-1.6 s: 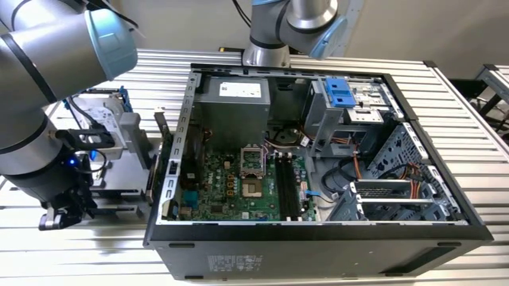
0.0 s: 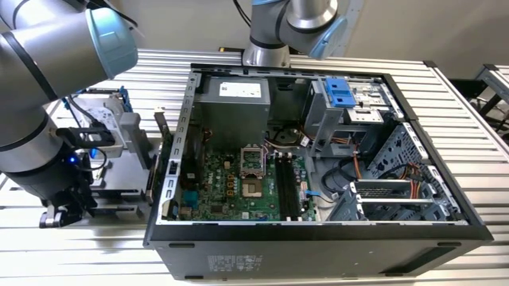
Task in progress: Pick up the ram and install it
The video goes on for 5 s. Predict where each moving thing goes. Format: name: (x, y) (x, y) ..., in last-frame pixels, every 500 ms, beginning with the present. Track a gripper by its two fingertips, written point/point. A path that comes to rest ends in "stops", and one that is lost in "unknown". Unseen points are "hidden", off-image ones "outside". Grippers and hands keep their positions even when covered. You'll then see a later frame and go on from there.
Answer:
RAM stick: (94, 212) (94, 212) (94, 212) (94, 212) (94, 212) (93, 211) (92, 210) (91, 208) (89, 207) (88, 205) (86, 203)
gripper: (91, 186)/(78, 232) (91, 187)/(77, 232) (89, 201)/(83, 221) (88, 211)/(88, 211) (88, 212)/(88, 212) (87, 211)/(87, 211) (86, 210)/(86, 210) (85, 209)/(85, 209) (84, 207)/(84, 207) (82, 205)/(82, 205) (80, 203)/(80, 203)

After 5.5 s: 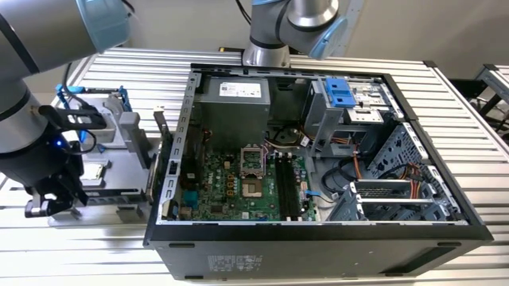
RAM stick: (85, 202) (84, 200) (82, 198) (81, 196) (79, 194) (77, 192) (76, 190) (75, 189) (75, 187) (75, 184) (74, 181)
gripper: (79, 202)/(79, 202) (78, 200)/(78, 200) (76, 199)/(76, 199) (75, 196)/(75, 196) (73, 194)/(73, 194) (71, 192)/(71, 192) (69, 190)/(69, 190) (67, 188)/(67, 188) (66, 186)/(66, 186) (65, 184)/(65, 184) (64, 181)/(64, 181)

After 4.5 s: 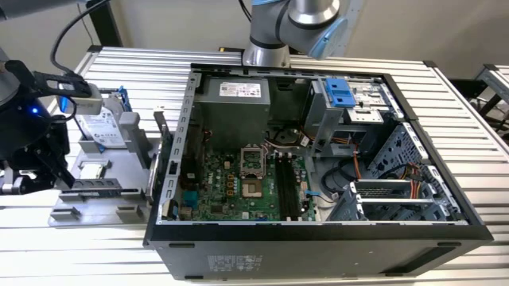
RAM stick: (75, 184) (74, 181) (74, 178) (73, 174) (73, 171) (73, 167) (73, 164) (72, 161) (71, 157) (69, 154) (67, 150)
gripper: (65, 184)/(65, 184) (64, 181)/(64, 181) (64, 177)/(64, 177) (63, 174)/(63, 174) (63, 171)/(63, 171) (63, 167)/(63, 167) (62, 164)/(62, 164) (61, 160)/(61, 160) (61, 156)/(61, 156) (60, 153)/(60, 153) (58, 149)/(58, 149)

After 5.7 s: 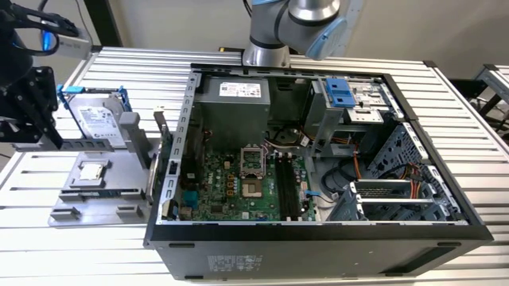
RAM stick: (63, 145) (60, 141) (58, 138) (56, 136) (54, 132) (52, 129) (51, 128) (52, 127) (55, 127) stops
gripper: (54, 144)/(54, 144) (50, 139)/(50, 139) (48, 136)/(48, 136) (46, 133)/(46, 133) (45, 131)/(45, 131) (42, 127)/(42, 127) (41, 126)/(41, 126) (41, 125)/(41, 125) (43, 125)/(43, 125) (48, 126)/(48, 126) (50, 126)/(50, 126)

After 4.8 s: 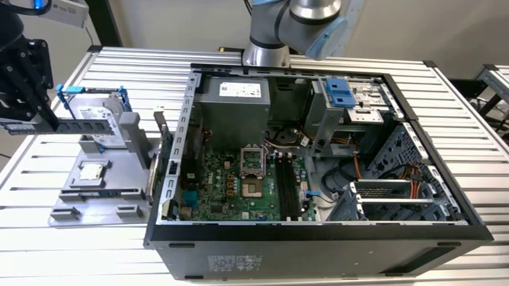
RAM stick: (59, 127) (60, 127) (62, 127) (68, 127) (77, 127) (87, 127) (97, 127) (106, 128) (115, 128) (123, 128) (130, 128)
gripper: (50, 126)/(50, 126) (50, 126)/(50, 126) (54, 126)/(54, 126) (60, 126)/(60, 126) (71, 126)/(71, 126) (82, 126)/(82, 126) (90, 126)/(90, 126) (99, 127)/(99, 127) (109, 127)/(109, 127) (117, 127)/(117, 127) (125, 127)/(125, 127)

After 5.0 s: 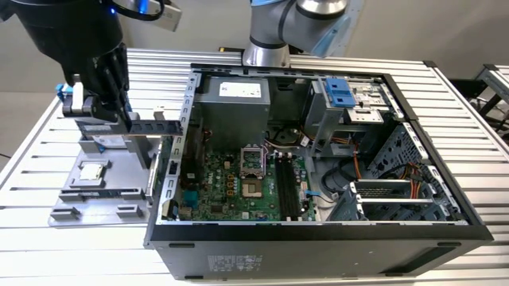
RAM stick: (130, 128) (139, 128) (149, 128) (160, 128) (171, 128) (182, 129) (192, 129) (202, 129) (212, 129) (221, 129) (230, 129)
gripper: (125, 127)/(125, 127) (134, 127)/(134, 127) (144, 127)/(144, 127) (156, 127)/(156, 127) (166, 128)/(166, 128) (176, 128)/(176, 128) (185, 128)/(185, 128) (195, 128)/(195, 128) (206, 128)/(206, 128) (216, 128)/(216, 128) (227, 129)/(227, 129)

